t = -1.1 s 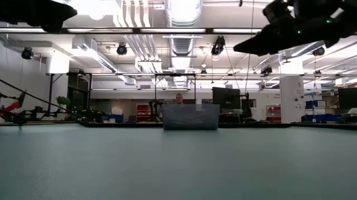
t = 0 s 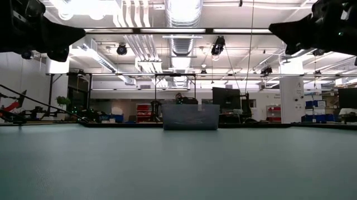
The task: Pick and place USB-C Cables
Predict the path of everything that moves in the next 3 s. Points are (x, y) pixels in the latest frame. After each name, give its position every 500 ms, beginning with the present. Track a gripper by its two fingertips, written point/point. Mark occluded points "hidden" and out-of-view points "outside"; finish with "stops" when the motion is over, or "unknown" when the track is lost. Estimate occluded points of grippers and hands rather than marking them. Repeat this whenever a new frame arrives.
right gripper: (269, 29)/(271, 25) (269, 28)/(271, 24) (272, 25)/(274, 20) (280, 14)/(283, 9) (283, 10)/(287, 4) stops

